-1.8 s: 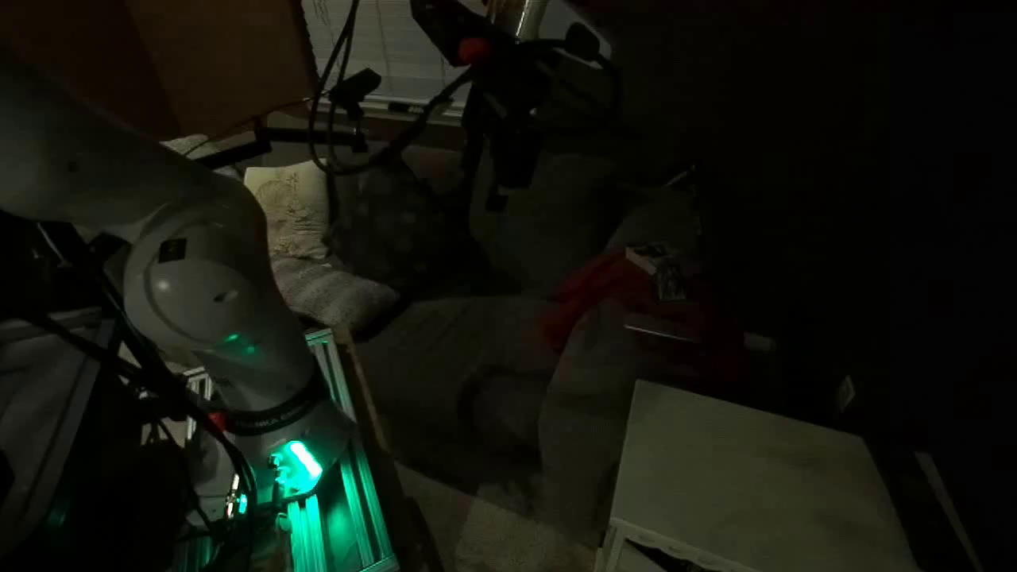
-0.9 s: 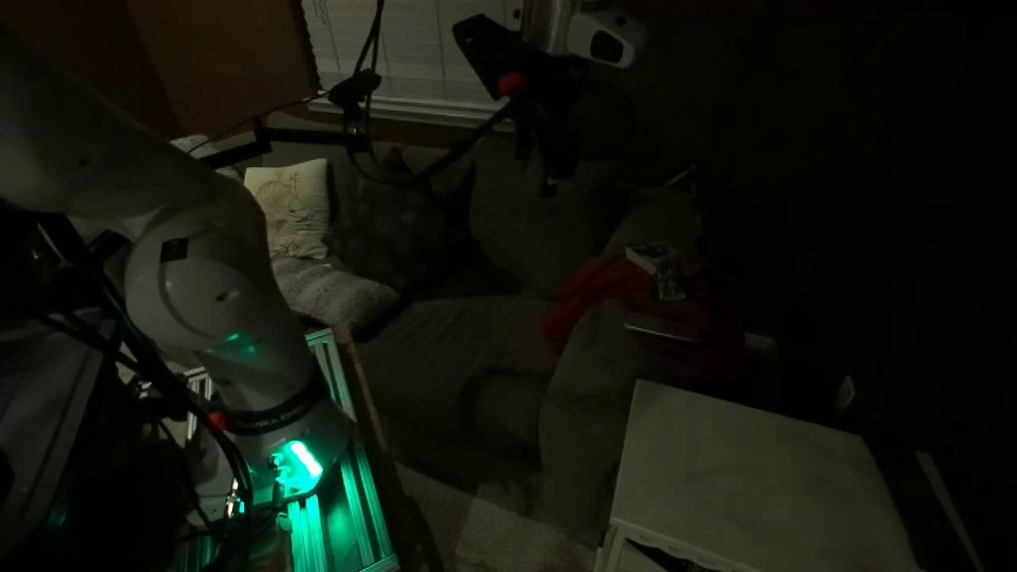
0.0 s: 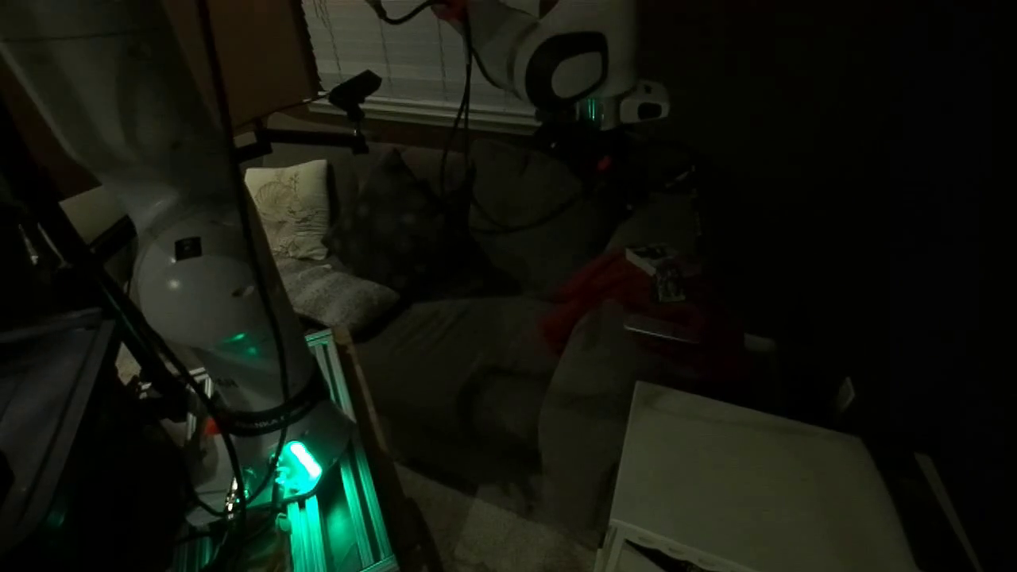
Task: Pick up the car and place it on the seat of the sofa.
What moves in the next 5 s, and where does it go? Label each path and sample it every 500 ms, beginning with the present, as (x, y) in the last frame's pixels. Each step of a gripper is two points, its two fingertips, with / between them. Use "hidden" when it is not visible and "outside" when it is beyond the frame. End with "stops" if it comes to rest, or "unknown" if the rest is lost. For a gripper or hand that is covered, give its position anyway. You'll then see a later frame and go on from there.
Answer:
gripper: (628, 216)/(592, 198) (637, 208)/(599, 190) (663, 216)/(620, 212) (690, 231)/(647, 230) (674, 245)/(630, 245) (688, 242)/(648, 250) (680, 252)/(640, 260) (675, 253)/(639, 263) (692, 264)/(654, 270) (690, 267)/(653, 272) (682, 269)/(646, 274)

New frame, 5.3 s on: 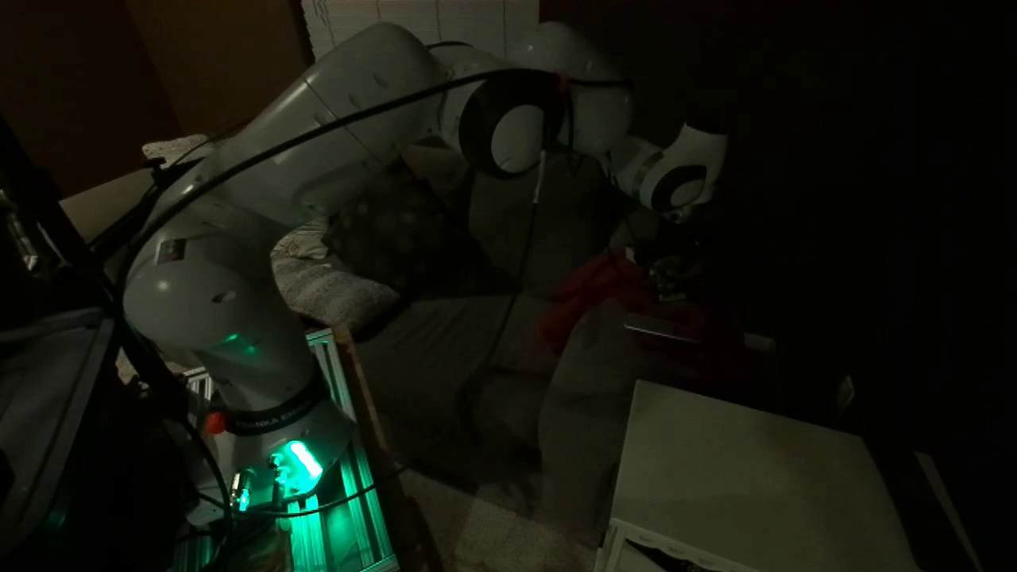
small toy car: (669, 281) (670, 282) (671, 283) (669, 280) (663, 273) (620, 247) (584, 244) (555, 259) (528, 260) (500, 260) (480, 264)
gripper: (684, 272)/(648, 276) (690, 277)/(653, 281) (686, 281)/(660, 284) (694, 280)/(667, 283) (691, 268)/(664, 268) (642, 251)/(617, 244) (604, 245)/(577, 236) (578, 262)/(550, 256) (572, 260)/(544, 253) (526, 258)/(499, 251) (493, 264)/(467, 259)

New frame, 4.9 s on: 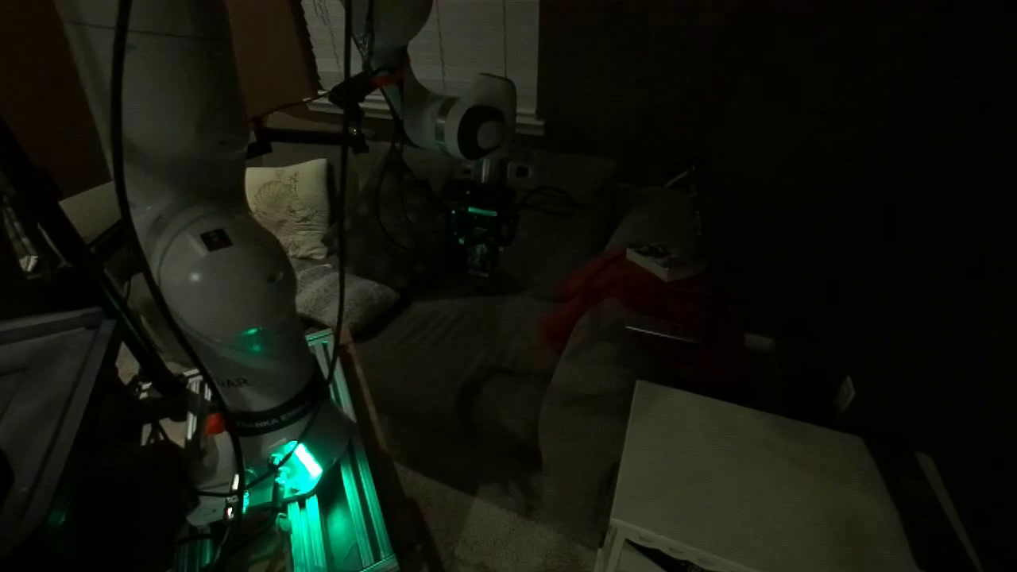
small toy car: (480, 261) (480, 273) (480, 284) (481, 300) (477, 323) (475, 342) (472, 354) (469, 362) stops
gripper: (497, 259)/(471, 254) (491, 285)/(467, 279) (491, 293)/(467, 286) (492, 302)/(470, 296) (489, 327)/(468, 323) (487, 354)/(465, 350) (482, 375)/(460, 371) (487, 371)/(465, 368) (479, 368)/(458, 364) (481, 368)/(459, 364) (493, 373)/(472, 369)

